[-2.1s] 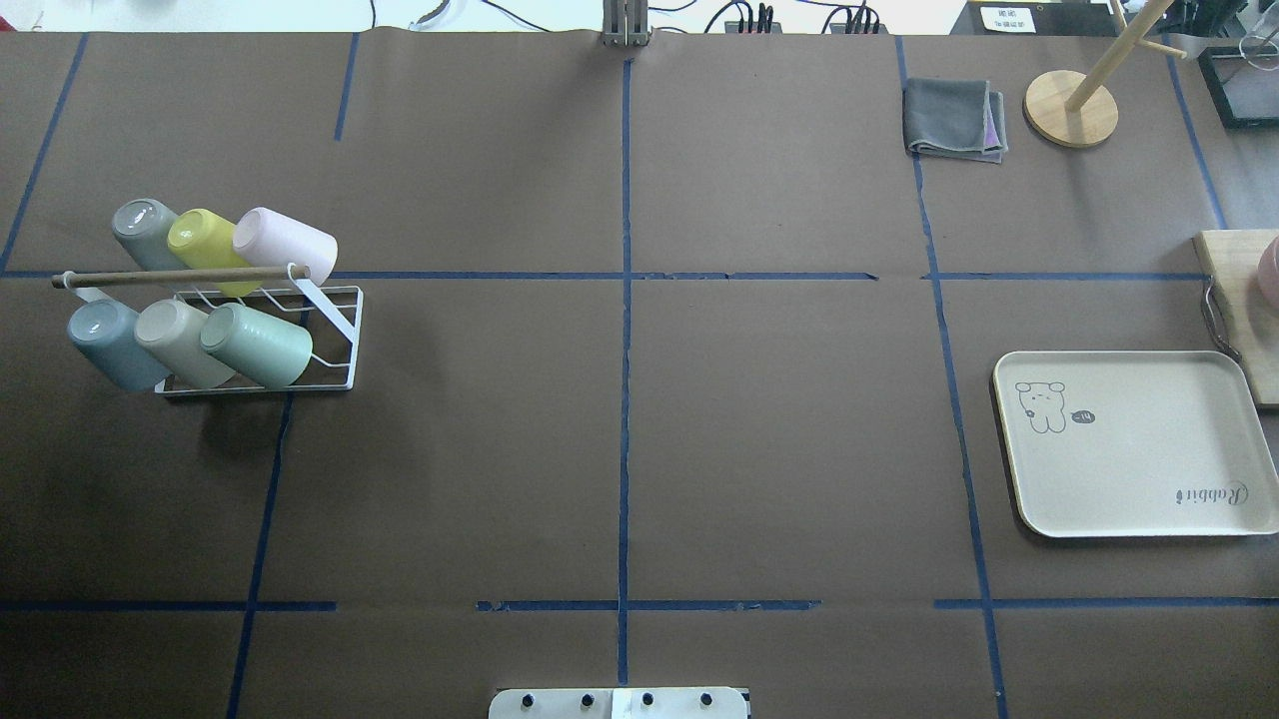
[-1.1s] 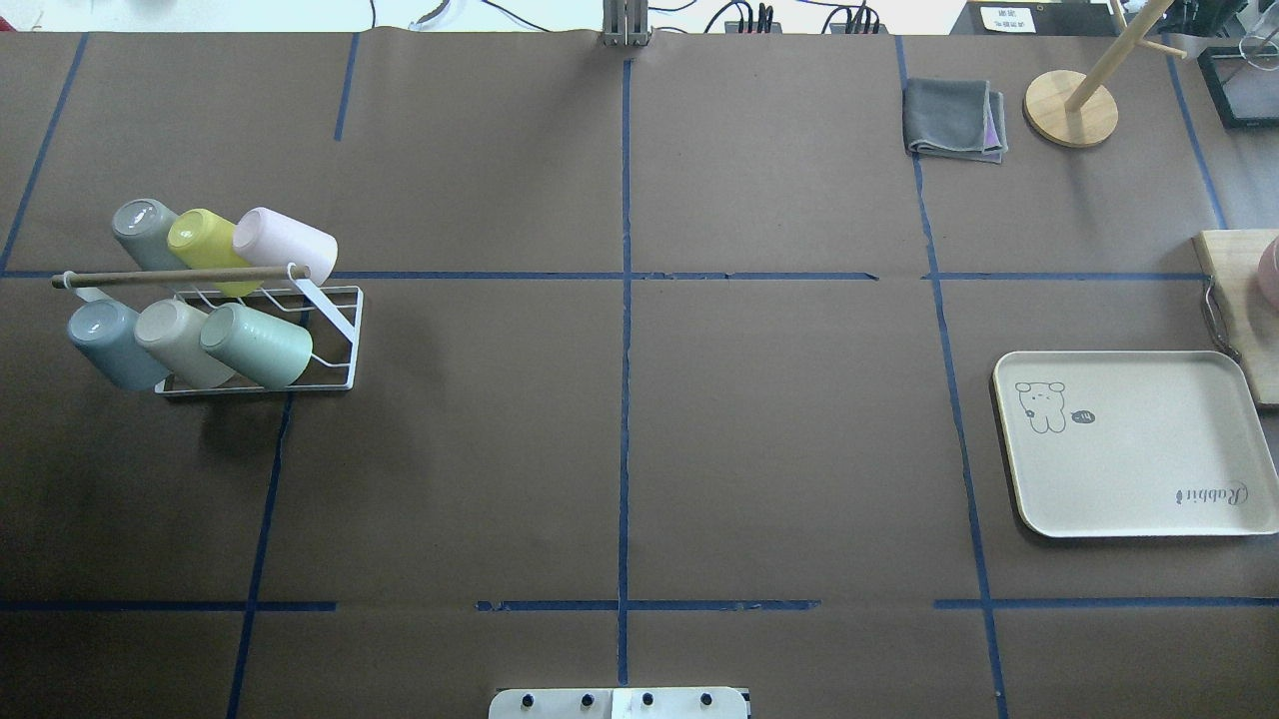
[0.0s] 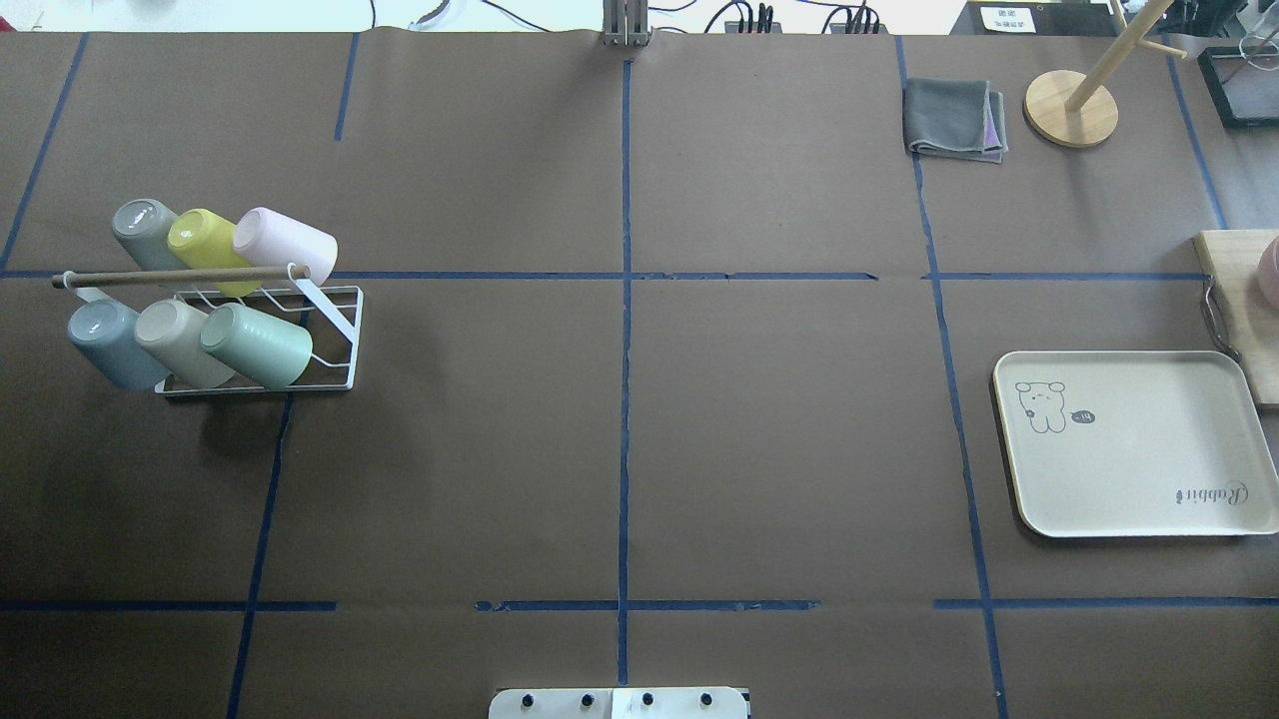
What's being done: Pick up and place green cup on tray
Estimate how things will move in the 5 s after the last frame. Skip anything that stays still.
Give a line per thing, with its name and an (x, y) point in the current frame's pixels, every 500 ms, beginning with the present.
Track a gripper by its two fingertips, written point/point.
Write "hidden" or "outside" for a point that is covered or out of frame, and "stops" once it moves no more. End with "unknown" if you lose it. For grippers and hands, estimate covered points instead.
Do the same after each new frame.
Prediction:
robot's right gripper: outside outside outside outside (1248, 399)/outside (1221, 431)/outside (1219, 445)/outside (1226, 449)/outside (1229, 450)/(1276, 453) (1232, 448)/(1274, 452) (1239, 446)/(1265, 448)

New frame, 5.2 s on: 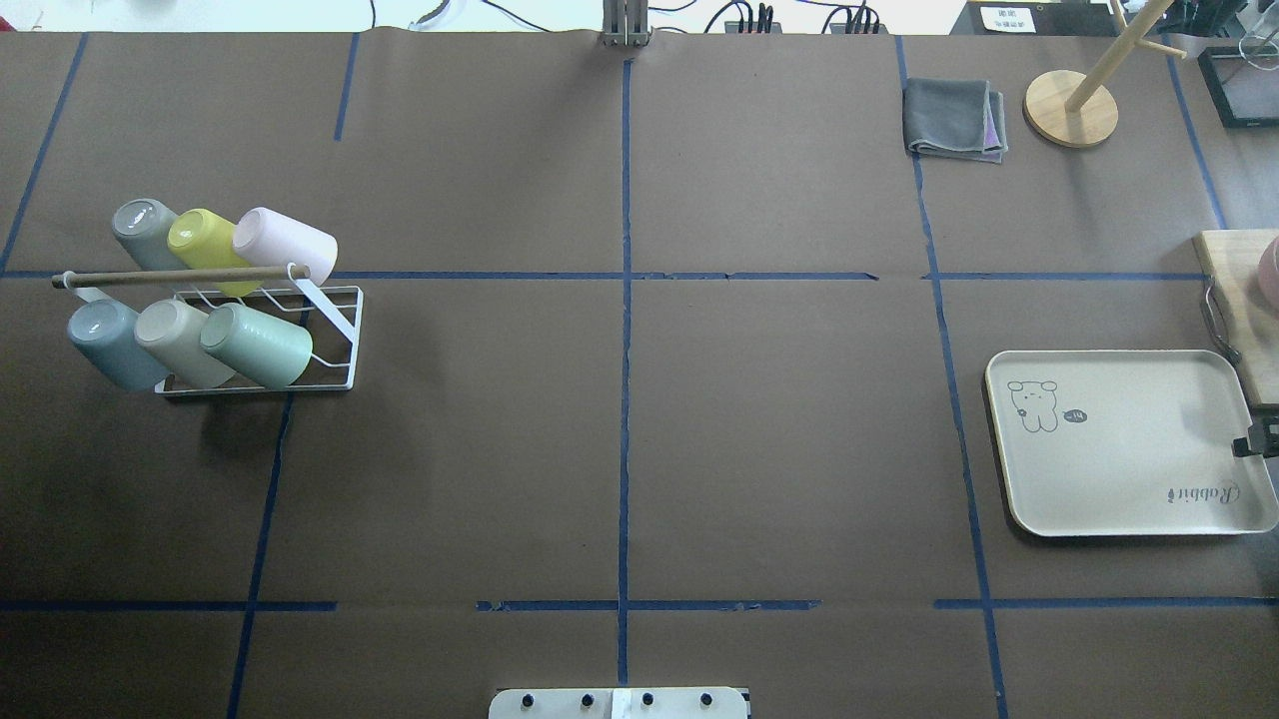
cream rectangular tray with rabbit print: (1129, 441) (1125, 440) (1110, 432) (1052, 387) (994, 342) (912, 308) (738, 318) (640, 347) (623, 387) (612, 407) (605, 411)
robot's right gripper: (1248, 448)/(1259, 449) (1257, 452)/(1260, 452) (1246, 446)/(1250, 446) (1232, 422)/(1235, 422) (1158, 364)/(1160, 365) (1000, 322)/(1003, 324) (864, 331)/(868, 332) (780, 366)/(784, 367) (759, 409)/(762, 409) (744, 411)/(749, 412) (719, 389)/(767, 395)

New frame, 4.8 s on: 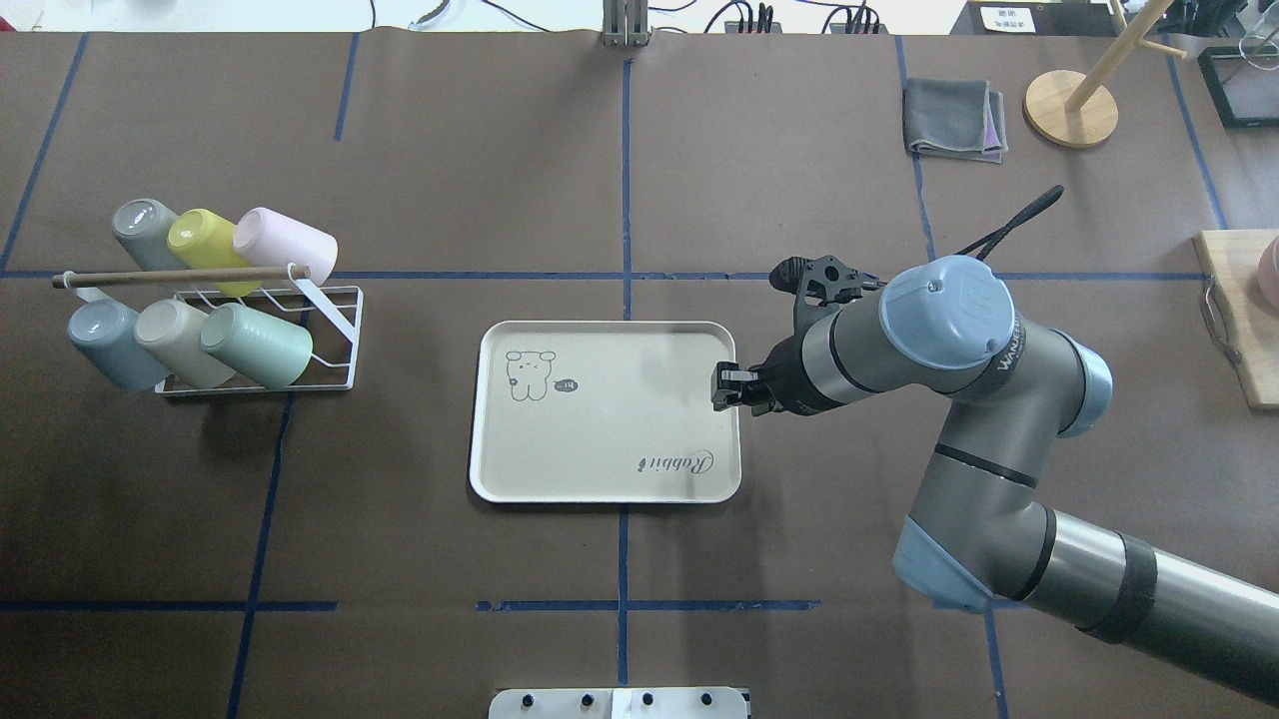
robot's left gripper: outside outside outside outside/(4, 234) outside/(65, 278) (58, 215)/(108, 317) (155, 274)/(147, 372) (230, 315)/(190, 400) (282, 341)/(220, 409) (297, 346)/(230, 405) (293, 336)/(229, 393)
robot's right gripper: (725, 402)/(753, 406) (733, 349)/(803, 363) (810, 297)/(888, 313) (932, 294)/(1016, 297) (1007, 294)/(1092, 293) (1034, 300)/(1119, 297) stops

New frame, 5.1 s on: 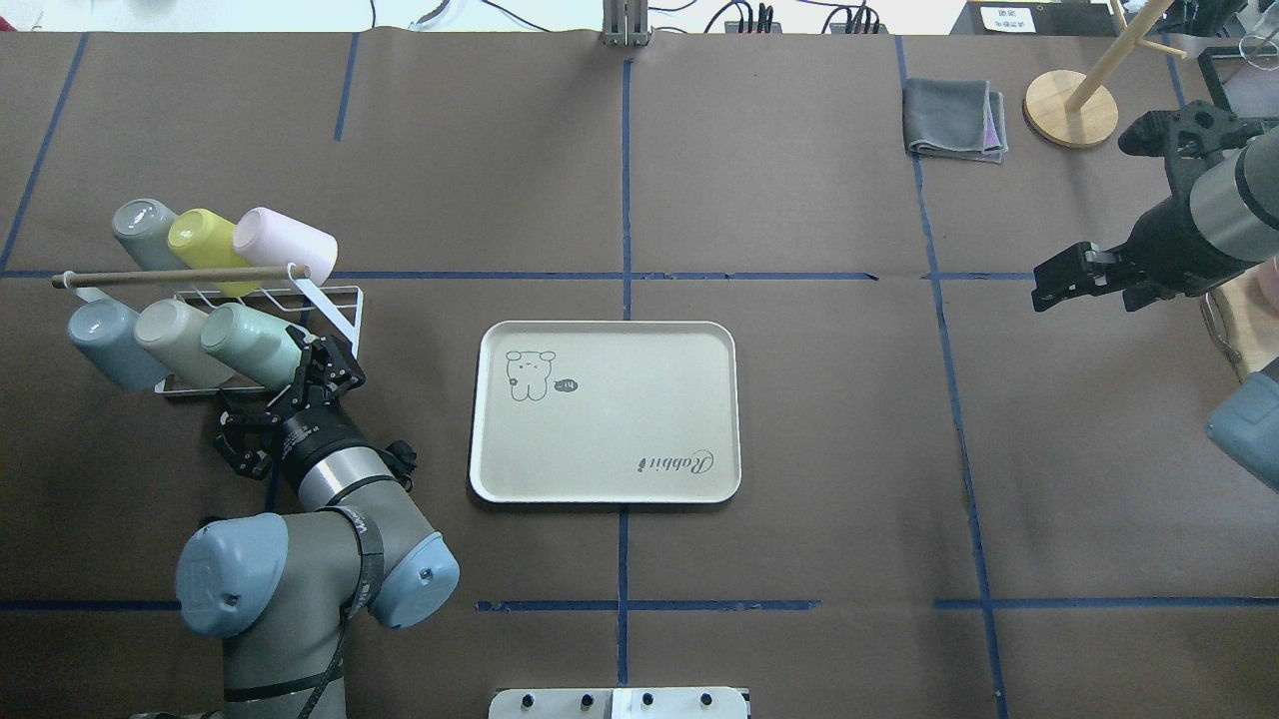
robot's left gripper: (291, 331)/(227, 389) (289, 319)/(230, 376) (283, 312)/(226, 369) (274, 299)/(217, 357) (274, 293)/(218, 347) (266, 296)/(223, 338) (269, 294)/(224, 333) (263, 294)/(213, 330) (259, 305)/(205, 339) stops

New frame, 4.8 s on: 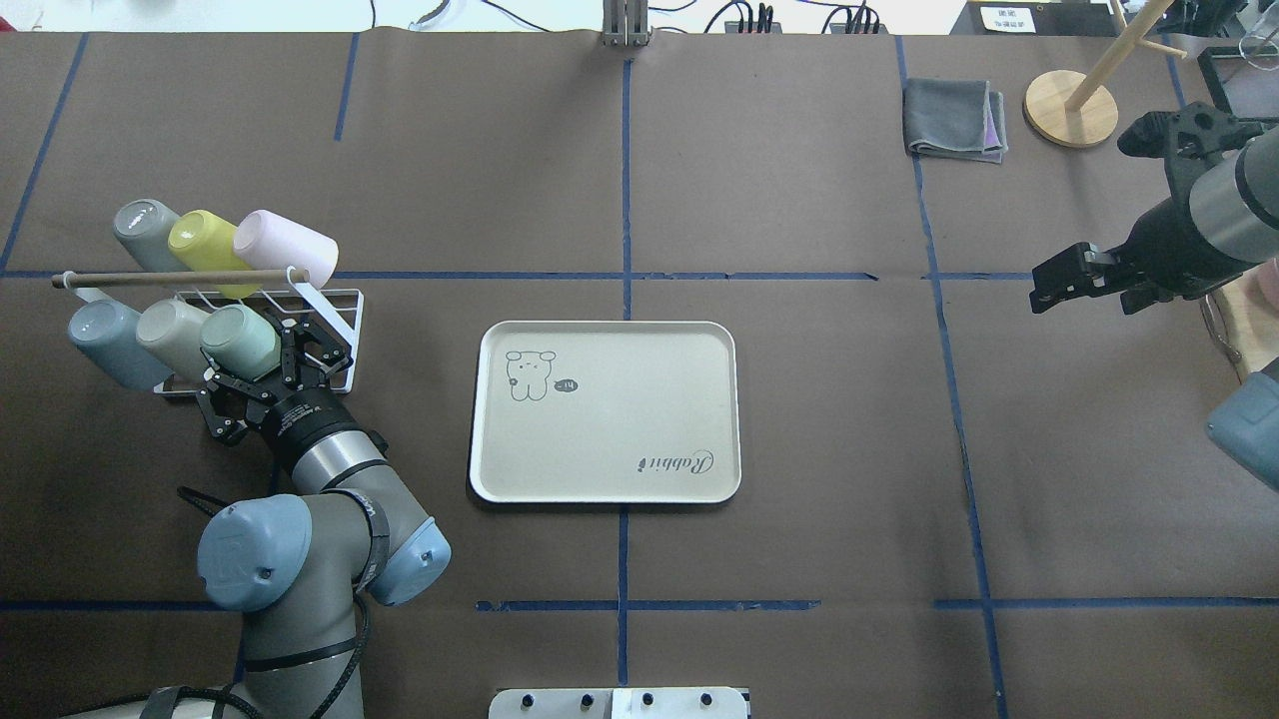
mint green cup: (250, 350) (240, 339) (229, 325) (218, 302) (202, 279) (174, 239) (224, 213) (310, 232) (431, 250) (517, 274) (562, 295)
robot's left gripper: (264, 311)/(209, 345) (257, 301)/(201, 336) (247, 287)/(191, 322) (236, 262)/(178, 298) (227, 246)/(168, 283) (188, 176)/(124, 219) (231, 161)/(195, 222) (308, 194)/(312, 263) (416, 225)/(447, 284) (503, 251)/(546, 295) (543, 283)/(590, 318)

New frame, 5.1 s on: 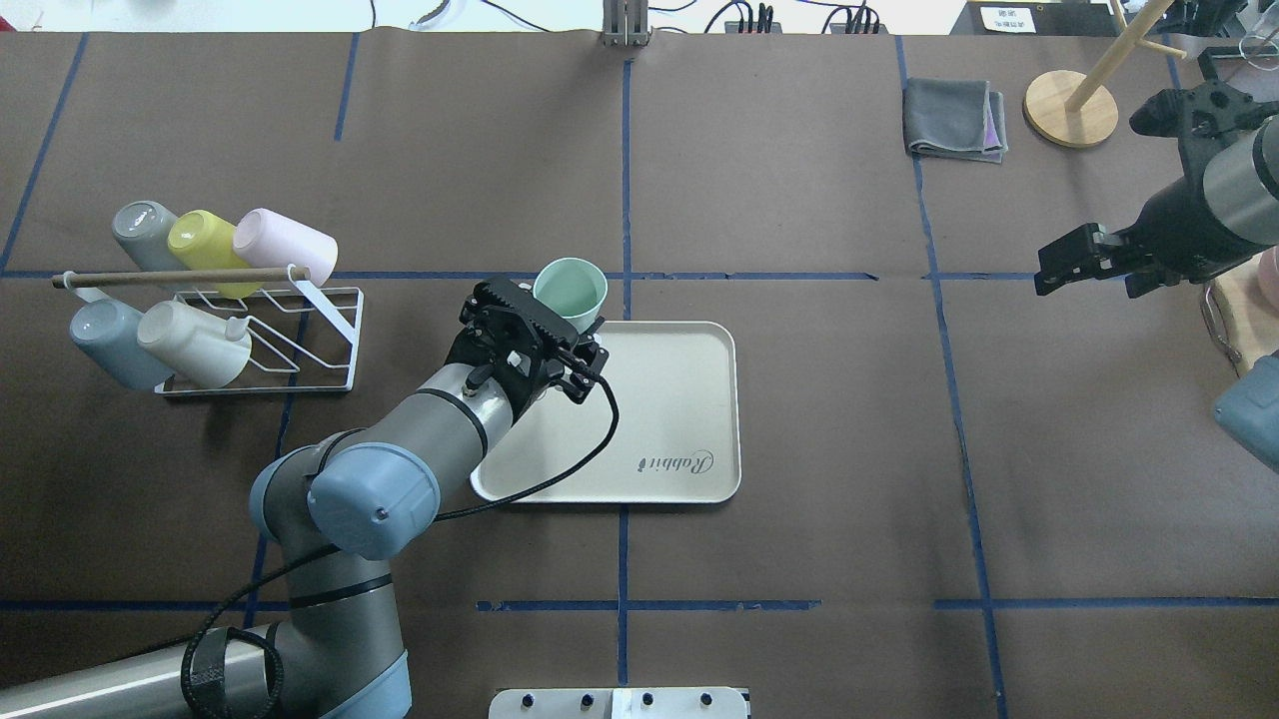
mint green cup: (567, 298) (587, 325) (598, 333) (610, 341) (611, 344) (609, 356) stops
robot's left gripper: (549, 285)/(597, 319) (569, 311)/(616, 342) (589, 321)/(635, 350) (597, 326)/(642, 355) (598, 329)/(643, 357) (597, 328)/(644, 358) (588, 327)/(651, 367) (597, 316)/(664, 358) (603, 262)/(676, 308) (566, 174)/(643, 223) (418, 74)/(498, 119)

